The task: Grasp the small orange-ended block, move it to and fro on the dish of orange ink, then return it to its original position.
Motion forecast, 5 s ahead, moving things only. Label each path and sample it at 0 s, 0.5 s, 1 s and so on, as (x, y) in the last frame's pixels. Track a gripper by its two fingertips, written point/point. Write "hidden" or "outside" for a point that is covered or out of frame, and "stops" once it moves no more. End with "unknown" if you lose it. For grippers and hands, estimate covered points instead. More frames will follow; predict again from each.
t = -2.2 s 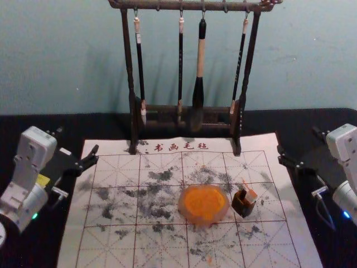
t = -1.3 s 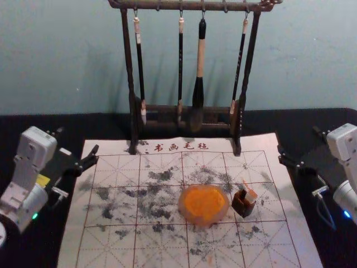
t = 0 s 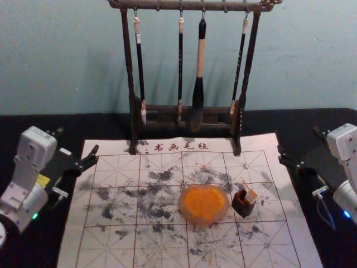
small orange-ended block: (248, 201) (248, 201) (248, 201) (248, 201) (248, 201) (248, 201) (248, 201) (248, 201) (248, 201) (249, 198) (250, 193)
robot's right gripper: (281, 145)/(313, 128) (281, 144)/(314, 126) (266, 159)/(296, 137) (244, 195)/(270, 170) (238, 203)/(263, 180) (237, 203)/(262, 181) (237, 202)/(262, 180) (238, 201)/(260, 182) (244, 196)/(254, 187) (249, 193)/(252, 191) (249, 193)/(252, 191)

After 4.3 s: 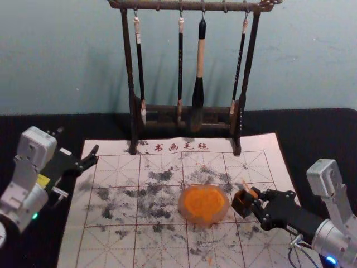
small orange-ended block: (248, 200) (250, 195) (251, 189) (253, 184) (238, 173) (221, 185) (209, 196) (201, 199) (200, 193) (205, 188) (214, 191)
robot's right gripper: (248, 193)/(252, 190) (249, 193)/(252, 191) (251, 189)/(253, 187) (254, 177)/(257, 175) (242, 162)/(245, 159) (220, 177)/(223, 174) (207, 191)/(209, 188) (199, 195)/(201, 192) (198, 187)/(200, 184) (206, 178)/(208, 175) (217, 181)/(219, 178)

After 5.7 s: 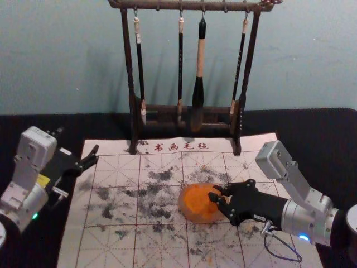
small orange-ended block: (213, 199) (205, 199) (200, 198) (206, 196) (211, 194) (214, 193) (205, 197) (201, 194) (201, 188) (211, 185) (215, 189)
robot's right gripper: (212, 192)/(214, 189) (202, 194)/(204, 191) (198, 191)/(200, 188) (204, 180)/(206, 178) (215, 179)/(217, 176) (215, 188)/(217, 185) (205, 192)/(207, 189) (197, 191)/(199, 187) (199, 181)/(201, 178) (210, 178)/(212, 175) (216, 182)/(218, 179)

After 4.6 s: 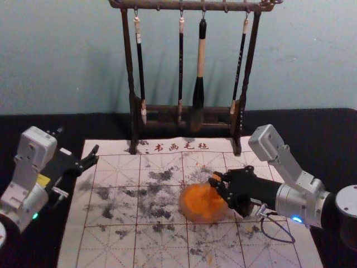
small orange-ended block: (213, 185) (215, 190) (210, 195) (202, 197) (199, 195) (198, 193) (206, 187) (215, 190) (210, 196) (212, 193) (218, 183)
robot's right gripper: (212, 178)/(214, 175) (216, 184)/(218, 181) (210, 189)/(212, 186) (202, 191)/(204, 188) (196, 193)/(198, 190) (197, 187)/(199, 184) (205, 181)/(207, 178) (214, 184)/(216, 181) (212, 193)/(214, 190) (204, 191)/(206, 188) (211, 179)/(214, 176)

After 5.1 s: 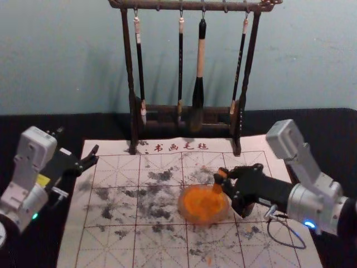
small orange-ended block: (219, 181) (242, 180) (247, 184) (248, 188) (248, 192) (245, 194) (245, 196) (245, 198) (246, 199) stops
robot's right gripper: (217, 174)/(220, 171) (243, 169)/(245, 166) (253, 181)/(255, 178) (251, 183)/(253, 180) (246, 186)/(248, 183) (243, 188)/(246, 185) (243, 191)/(245, 188) (243, 192)/(245, 190) (243, 192)/(246, 190) (242, 193)/(246, 188) (236, 199)/(250, 183)

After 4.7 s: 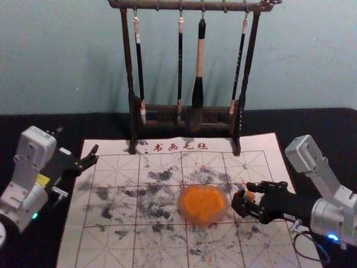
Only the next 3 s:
robot's right gripper: (239, 196)/(247, 186) (234, 202)/(252, 180) (232, 199)/(254, 174) (264, 155)/(298, 140) (280, 177)/(315, 165) stops

